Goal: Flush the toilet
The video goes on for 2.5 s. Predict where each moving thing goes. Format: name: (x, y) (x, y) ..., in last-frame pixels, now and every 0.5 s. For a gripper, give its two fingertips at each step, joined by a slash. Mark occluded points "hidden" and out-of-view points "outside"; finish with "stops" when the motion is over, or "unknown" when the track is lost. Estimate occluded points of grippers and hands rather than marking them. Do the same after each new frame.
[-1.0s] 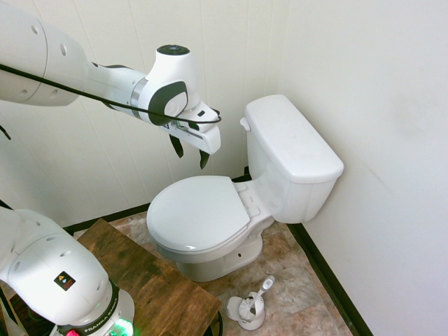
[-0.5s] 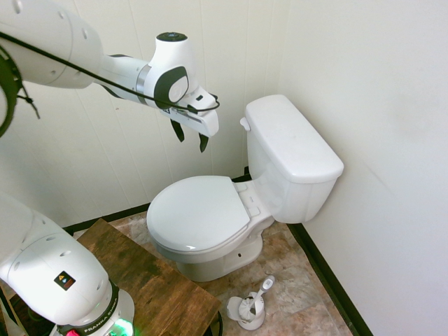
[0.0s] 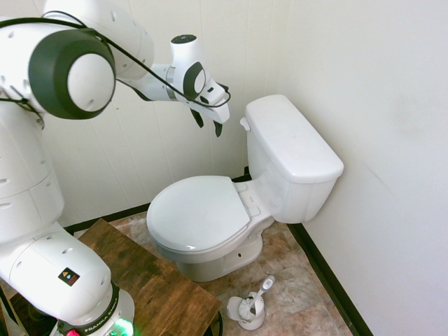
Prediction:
robot gripper: (202, 127)/(218, 136) (223, 117)/(235, 125) (238, 117)/(244, 121) (241, 119)/(245, 122) (242, 122)/(245, 124) (244, 124)/(245, 125)

